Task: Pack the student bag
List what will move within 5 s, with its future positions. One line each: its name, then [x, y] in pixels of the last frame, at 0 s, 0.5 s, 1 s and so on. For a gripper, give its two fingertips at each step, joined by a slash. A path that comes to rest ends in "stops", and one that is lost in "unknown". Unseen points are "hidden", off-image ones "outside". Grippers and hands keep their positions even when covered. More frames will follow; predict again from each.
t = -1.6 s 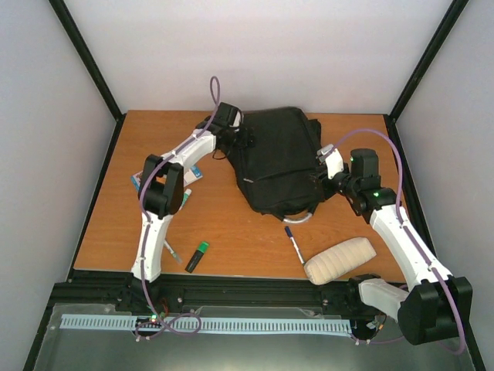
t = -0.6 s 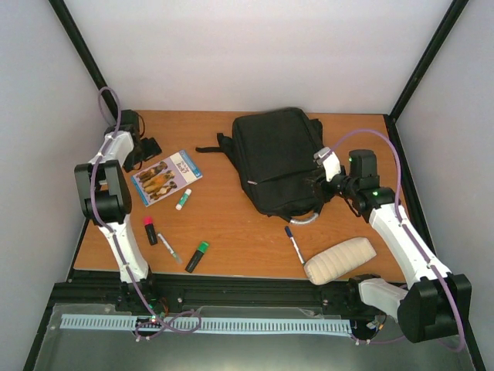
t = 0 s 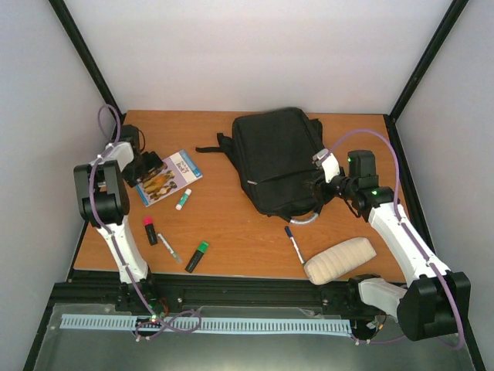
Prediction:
book with dogs on the cover: [166, 178] [166, 178] [166, 178] [167, 177] [187, 160] [187, 159] [186, 159] [188, 160] [199, 166] [204, 169] [207, 165]
green and white glue stick: [184, 199] [184, 199] [184, 199] [184, 199] [184, 199] [184, 199] [184, 199] [184, 200] [188, 204] [196, 210] [206, 220]
robot's left gripper: [139, 183]/[159, 168] [155, 186]/[174, 169] [126, 192]/[148, 176] [144, 201]/[163, 184] [172, 186]/[188, 173] [172, 183]/[192, 173] [169, 150]/[192, 143] [169, 152]/[190, 147] [179, 172]/[199, 167] [183, 181]/[202, 173] [187, 176]/[204, 167]
robot's right gripper: [303, 183]/[313, 176] [302, 185]/[312, 177] [301, 186]/[311, 177] [301, 187]/[311, 179] [301, 188]/[311, 179] [300, 188]/[310, 180] [297, 190]/[307, 182] [292, 191]/[301, 184] [236, 192]/[242, 185] [221, 175]/[224, 173] [224, 169]/[224, 169]

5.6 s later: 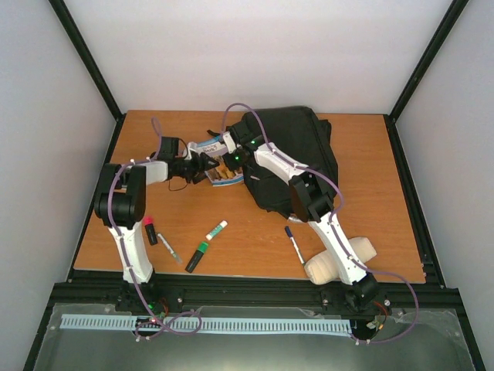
book with dogs on the cover: [220, 162] [218, 162] [213, 148] [217, 134] [248, 149] [259, 147] [267, 147] [274, 147] [274, 144] [279, 145] [311, 156]
green and white glue stick: [217, 230] [224, 237] [230, 243] [235, 248] stops
robot's left gripper: [212, 173]/[219, 164] [211, 176]/[215, 171] [207, 167]/[207, 167] [206, 146]/[206, 146] [228, 165]/[228, 165] [236, 164]/[236, 164] [252, 161]/[252, 161] [251, 158]/[251, 158] [251, 156]/[251, 156] [248, 155]/[253, 157] [241, 169]/[254, 168]
robot's right gripper: [227, 165]/[227, 165] [227, 165]/[227, 165] [226, 165]/[228, 164] [267, 122]/[278, 118] [286, 167]/[297, 155] [281, 171]/[281, 158] [281, 171]/[273, 155] [283, 176]/[280, 164] [282, 165]/[283, 158] [293, 152]/[294, 152] [322, 167]/[322, 167]

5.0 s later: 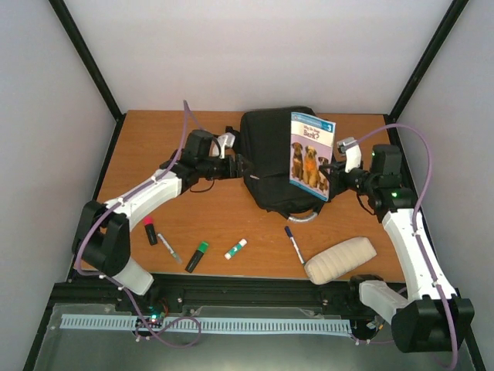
black backpack: [288, 161] [288, 161] [288, 161] [288, 161] [278, 162] [266, 163] [256, 164] [253, 166] [260, 159] stops
book with dogs on the cover: [311, 156] [341, 156] [344, 155] [344, 155] [334, 153] [322, 152] [310, 152] [293, 171] [284, 210] [279, 213] [275, 201]
robot's left gripper: [241, 169]/[254, 167] [260, 178]/[275, 185] [267, 186]/[278, 200] [278, 195]/[286, 210] [281, 196]/[281, 196] [258, 168]/[258, 168] [227, 160]/[227, 160] [229, 165]/[229, 165] [244, 154]/[244, 154] [247, 152]/[247, 152] [248, 152]/[248, 152]
robot's right gripper: [321, 167]/[321, 167] [348, 169]/[348, 169] [352, 167]/[352, 167] [350, 168]/[350, 168] [350, 168]/[350, 168] [345, 150]/[345, 150] [320, 161]/[320, 161] [307, 177]/[308, 177] [299, 212]/[299, 212] [296, 218]/[296, 218] [286, 199]/[286, 199]

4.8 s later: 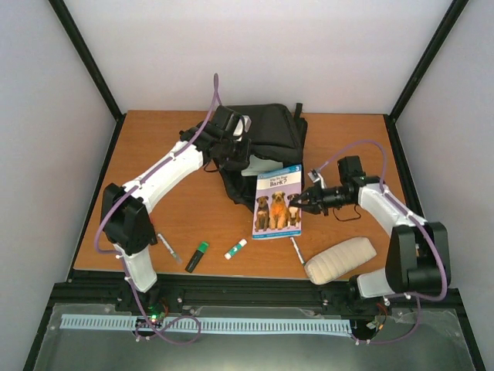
book with dogs on the cover: [277, 202] [272, 199] [269, 193] [272, 188] [278, 189] [277, 191] [276, 189] [271, 178] [267, 163] [263, 149] [263, 148]
robot's right gripper: [291, 204]/[291, 204] [283, 200]/[283, 200] [280, 195]/[280, 195] [279, 187]/[284, 191] [293, 186]/[310, 184] [300, 218]/[307, 204] [294, 218]/[295, 201] [288, 204]/[288, 193] [281, 191]/[281, 184] [277, 175]/[276, 169] [279, 178]/[279, 168]

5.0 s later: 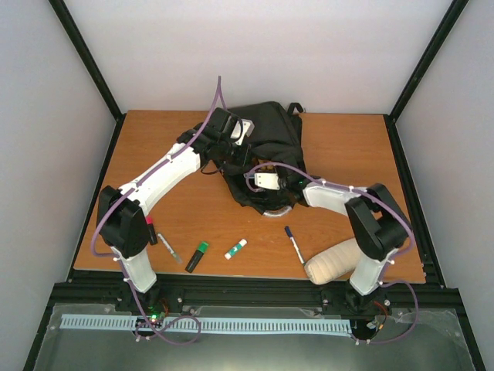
beige pencil case: [340, 260] [340, 260] [340, 260] [340, 258] [340, 235] [342, 212] [343, 209] [344, 208] [345, 198] [343, 191] [322, 205]
robot's right gripper: [280, 180]/[279, 168] [292, 210]/[293, 195] [325, 259]/[323, 238] [337, 277]/[332, 252] [334, 244]/[335, 229] [328, 215]/[335, 202] [334, 219]/[344, 200] [340, 224]/[346, 207] [343, 210]/[348, 197] [346, 188]/[347, 186] [328, 207]/[329, 206]

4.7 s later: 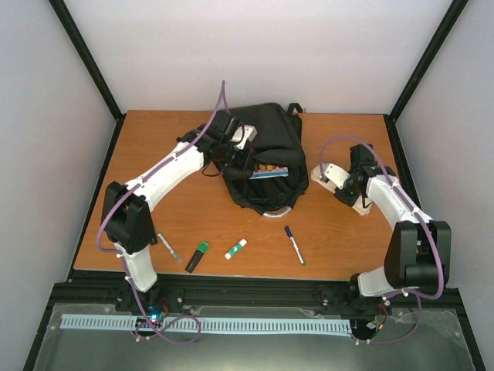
beige pencil case: [342, 189] [309, 216] [292, 210] [283, 193] [279, 187] [279, 187] [280, 187] [281, 186] [276, 183] [270, 178] [263, 175]
robot's right gripper: [341, 193]/[342, 191] [316, 217]/[316, 216] [283, 211]/[283, 210] [283, 188]/[283, 187] [275, 193]/[281, 182] [285, 208]/[294, 190] [304, 207]/[315, 192] [302, 206]/[313, 192] [296, 194]/[300, 191] [277, 189]/[281, 189] [274, 186]/[285, 184]

